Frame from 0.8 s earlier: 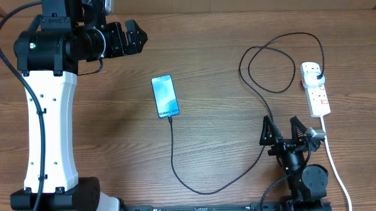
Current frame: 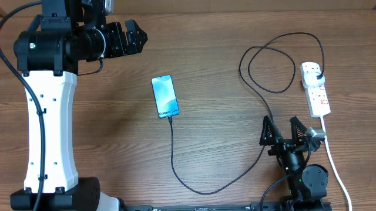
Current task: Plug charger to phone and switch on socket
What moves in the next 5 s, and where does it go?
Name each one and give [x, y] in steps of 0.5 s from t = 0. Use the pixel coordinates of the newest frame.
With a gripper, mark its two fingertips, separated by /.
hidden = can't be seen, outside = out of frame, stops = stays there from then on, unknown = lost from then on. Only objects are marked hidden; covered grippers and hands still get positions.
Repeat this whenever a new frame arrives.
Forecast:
robot's left gripper: [116, 46]/[145, 38] [116, 96]/[146, 90] [112, 145]/[142, 141] [109, 127]/[140, 128] [109, 126]/[140, 130] [105, 116]/[139, 122] [109, 119]/[141, 126] stops

